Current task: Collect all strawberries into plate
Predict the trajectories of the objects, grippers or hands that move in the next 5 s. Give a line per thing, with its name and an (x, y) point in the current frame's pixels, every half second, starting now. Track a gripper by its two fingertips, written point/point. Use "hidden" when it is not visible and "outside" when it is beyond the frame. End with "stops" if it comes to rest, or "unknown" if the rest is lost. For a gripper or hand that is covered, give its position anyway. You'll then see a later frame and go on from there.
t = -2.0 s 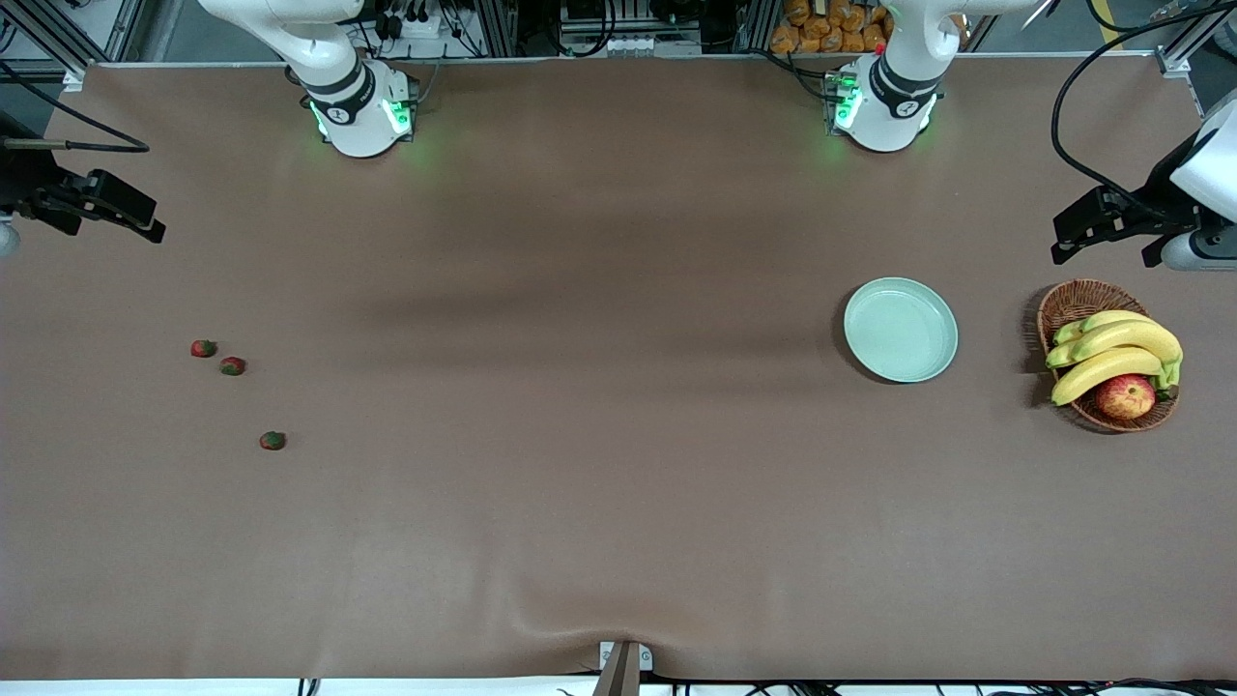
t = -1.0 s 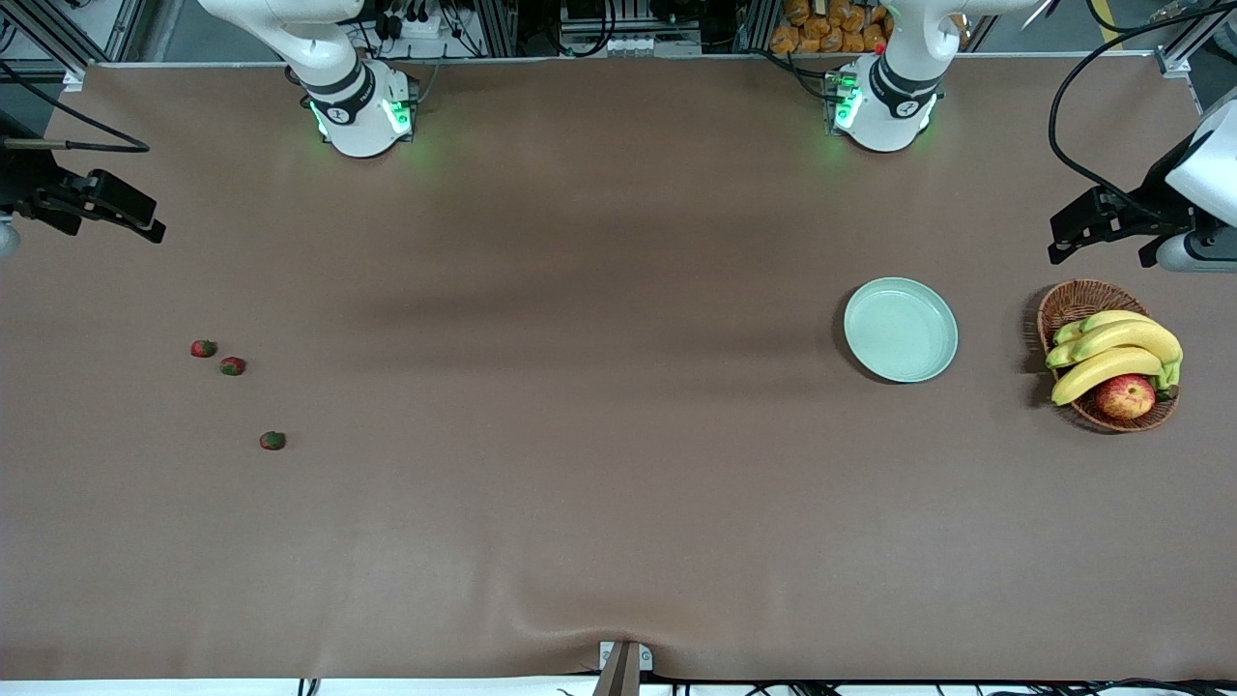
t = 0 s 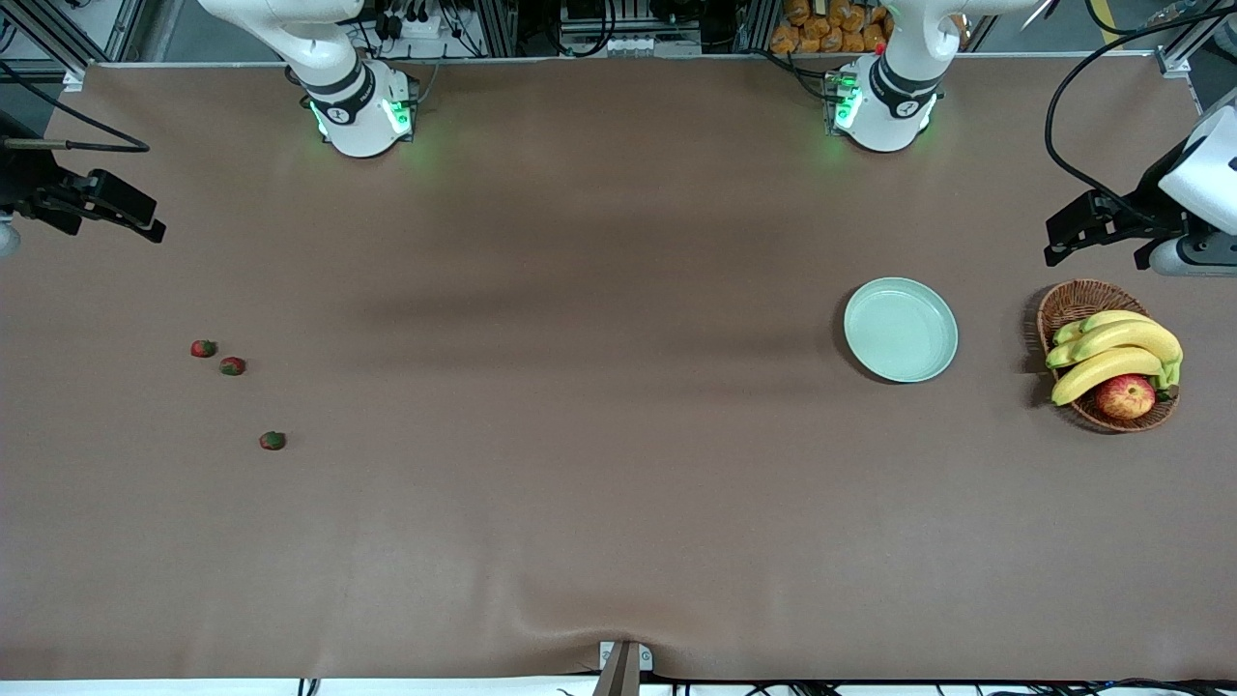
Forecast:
robot's right gripper: (83, 228)/(160, 235) (83, 228)/(160, 235) (83, 228)/(160, 235) (83, 228)/(160, 235) (66, 246)/(144, 254) (59, 302)/(135, 310) (128, 362)/(195, 370) (164, 371)/(227, 378) (173, 379)/(230, 388) (213, 390)/(266, 399) (221, 426)/(272, 434)

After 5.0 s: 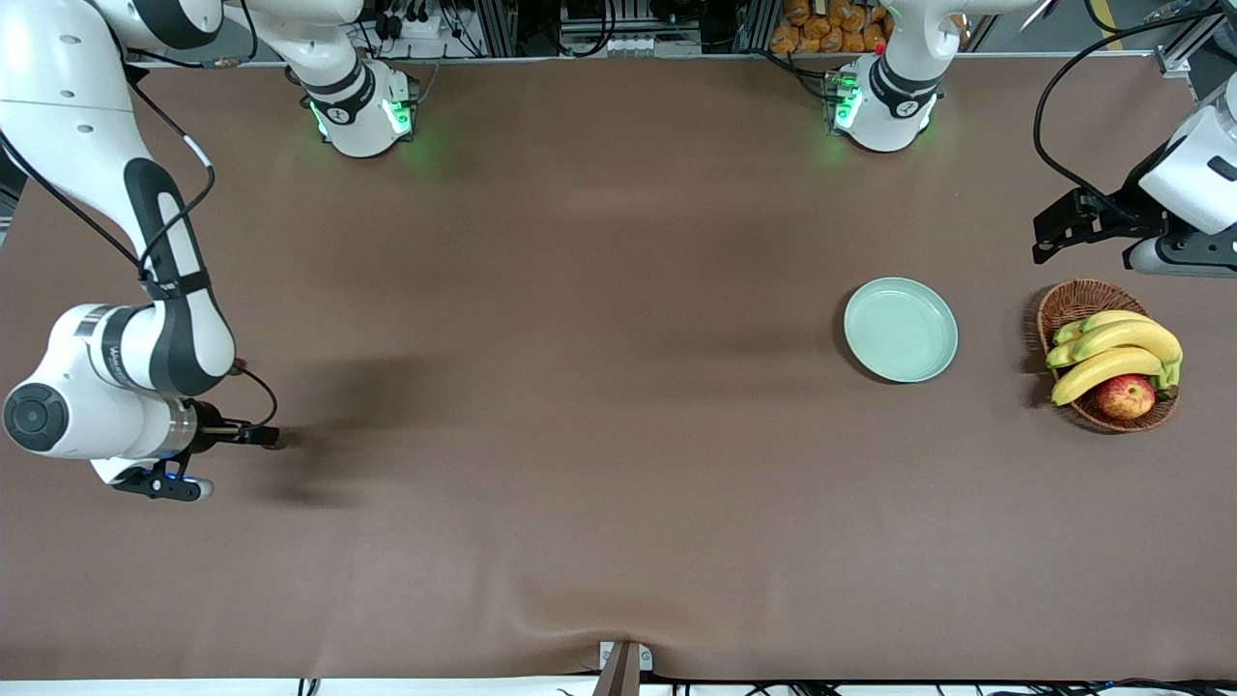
red strawberry: (273, 441) (273, 441) (273, 441) (273, 441) (273, 441) (273, 441) (276, 445) (338, 438) (486, 404) (640, 383) hidden
robot's left gripper: (1039, 258)/(1122, 261) (1037, 261)/(1119, 264) (1036, 262)/(1118, 266) (1035, 263)/(1117, 267) (1032, 265)/(1113, 269) (1032, 265)/(1113, 269) (1032, 265)/(1113, 269) (1032, 265)/(1113, 269) (1030, 269)/(1109, 273) (1029, 275)/(1106, 278) (1014, 286)/(1089, 290)
robot's right gripper: (221, 426)/(272, 434) (237, 431)/(286, 439) (241, 433)/(289, 439) (245, 434)/(293, 441) (250, 435)/(285, 440) (259, 435)/(277, 438) (266, 439)/(284, 440) (320, 438)/(340, 433) (475, 406)/(494, 394) (635, 386)/(649, 373) (657, 375)/(670, 362)

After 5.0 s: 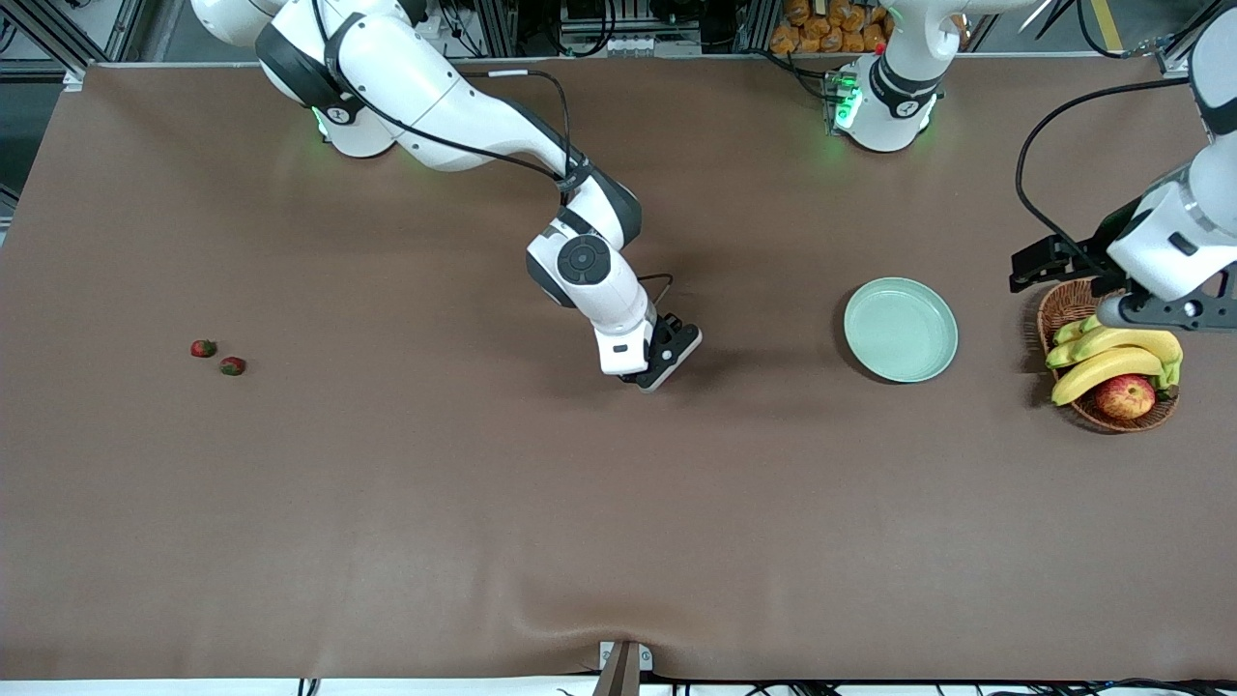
robot's left gripper: (1014, 286)/(1089, 290) (996, 293)/(1069, 297) (988, 306)/(1059, 311) (915, 349)/(979, 357) (796, 365)/(858, 376) (725, 380)/(784, 391) (675, 386)/(730, 399) (635, 384)/(687, 395) (639, 383)/(686, 392) (644, 380)/(687, 387) (636, 371)/(676, 378)
robot's right gripper: (657, 375)/(670, 362) (651, 382)/(670, 363) (632, 410)/(670, 374) (527, 443)/(577, 411) (357, 433)/(414, 416) (268, 407)/(321, 399) (192, 381)/(243, 377) (211, 372)/(259, 368) stops

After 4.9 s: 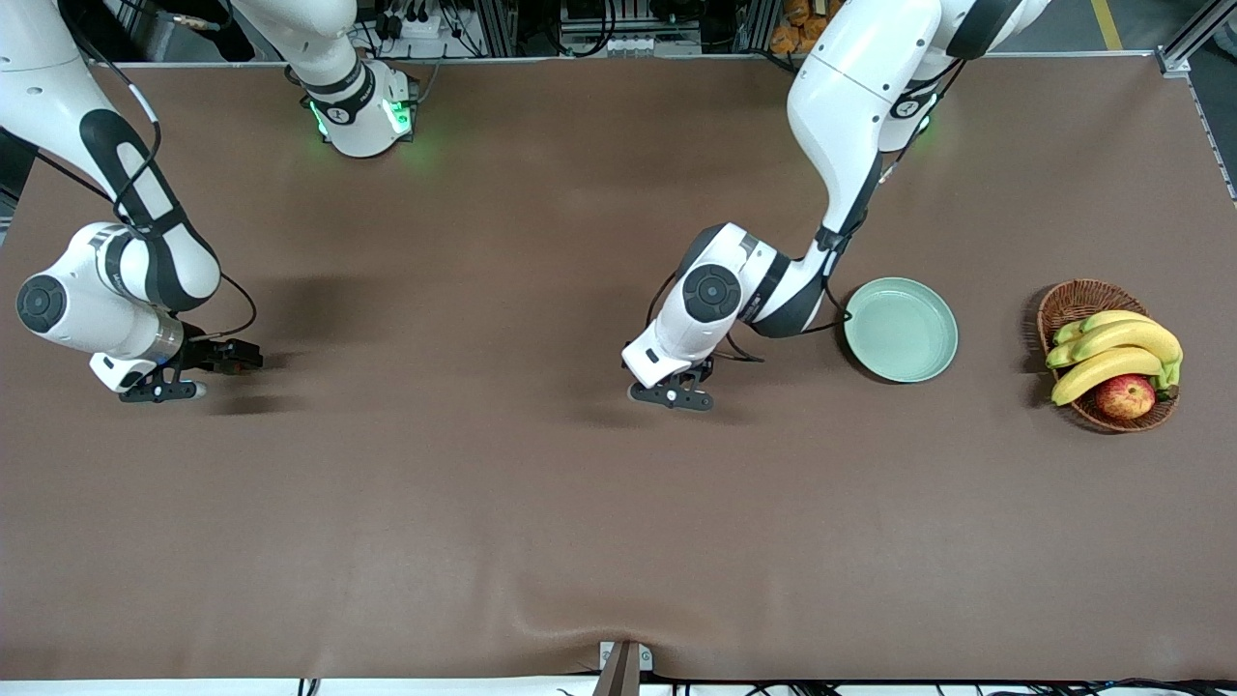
red strawberry: hidden hidden hidden hidden hidden hidden (839, 367) hidden hidden hidden (870, 300)
red strawberry: (232, 365) (232, 365) (233, 371) (264, 381) (319, 389) (374, 396) (432, 391) (494, 372) (555, 352) (608, 339) (647, 336)
robot's left gripper: (636, 372)/(677, 379) (639, 371)/(674, 376) (644, 371)/(673, 376) (653, 376)/(669, 379) (693, 371)/(711, 373) (781, 374)/(800, 375) (854, 357)/(872, 356) (898, 335)/(916, 334) (883, 322)/(900, 321) (868, 325)/(913, 323) (872, 345)/(922, 343)
robot's right gripper: (211, 364)/(257, 361) (217, 363)/(249, 360) (228, 365)/(243, 363) (238, 403)/(255, 396) (287, 428)/(304, 416) (372, 417)/(386, 403) (423, 399)/(434, 382) (484, 372)/(491, 354) (574, 348)/(578, 330) (606, 348)/(609, 332) (649, 338)/(652, 322)

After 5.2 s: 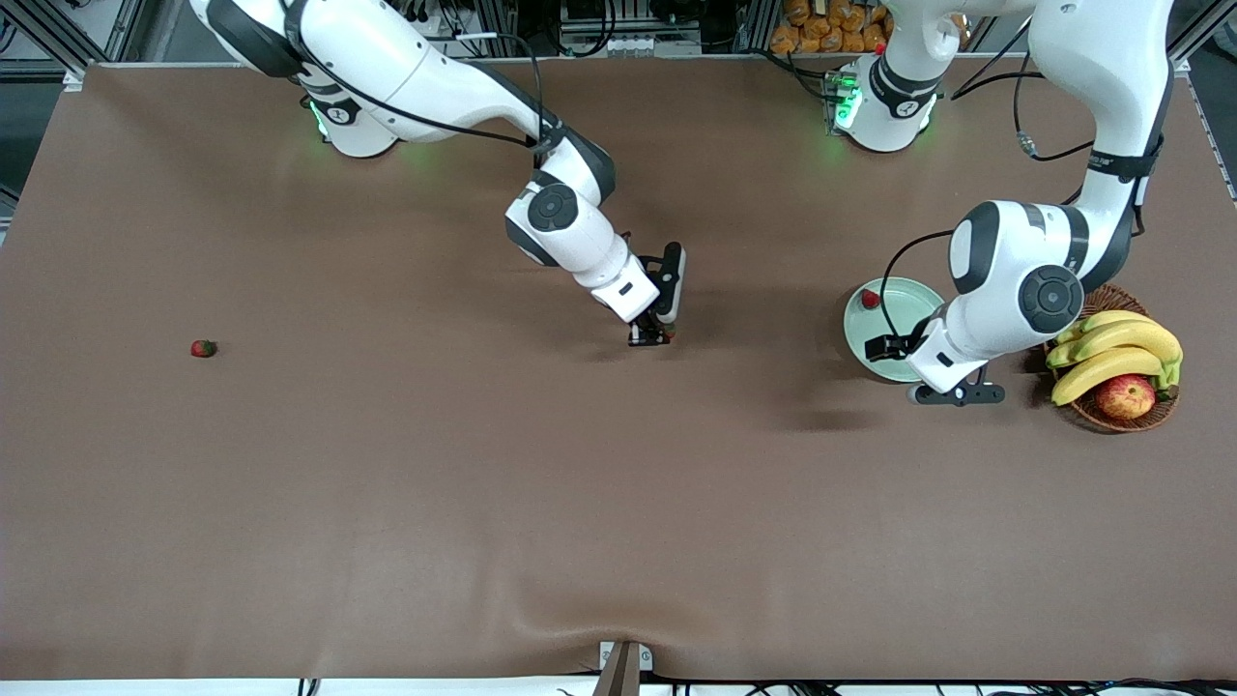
robot's left gripper: (873, 357)/(925, 356) (855, 369)/(909, 372) (824, 376)/(879, 383) (771, 364)/(826, 372) (710, 357)/(763, 363) (674, 351)/(725, 354) (662, 346)/(706, 348) (666, 343)/(701, 343) (671, 340)/(696, 340) (675, 339)/(691, 339) (704, 350)/(720, 350)
robot's right gripper: (664, 340)/(666, 325) (676, 339)/(679, 324) (672, 360)/(681, 322) (621, 383)/(639, 338) (516, 395)/(548, 351) (356, 432)/(405, 394) (238, 419)/(291, 386) (160, 364)/(212, 339) (161, 347)/(209, 325) (169, 351)/(214, 332) (174, 354)/(219, 337)

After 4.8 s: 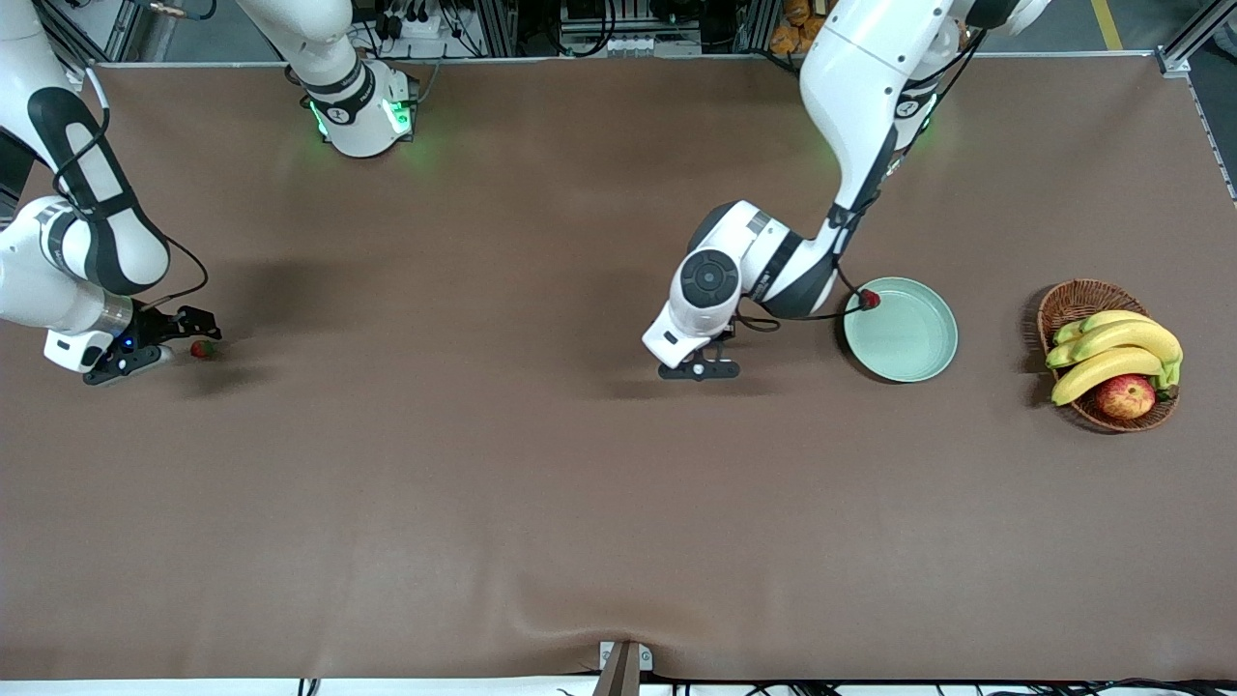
red strawberry: (203, 348) (203, 348) (203, 348) (203, 348) (203, 348) (207, 359) (273, 406) (398, 421) (526, 421) (630, 373) hidden
robot's left gripper: (681, 342)/(697, 342) (746, 354)/(762, 354) (827, 355)/(843, 356) (896, 357)/(911, 359) (884, 341)/(911, 345) (883, 356)/(934, 362) (891, 379)/(945, 386) (890, 389)/(946, 397) (882, 393)/(939, 402) (828, 384)/(884, 392) (787, 371)/(840, 377)
robot's right gripper: (171, 352)/(216, 334) (175, 356)/(219, 340) (173, 357)/(218, 341) (177, 357)/(219, 342) (188, 355)/(207, 349) (194, 368)/(214, 358) (263, 419)/(282, 403) (402, 430)/(417, 410) (517, 433)/(530, 414) (622, 386)/(635, 367) (663, 377)/(677, 360)

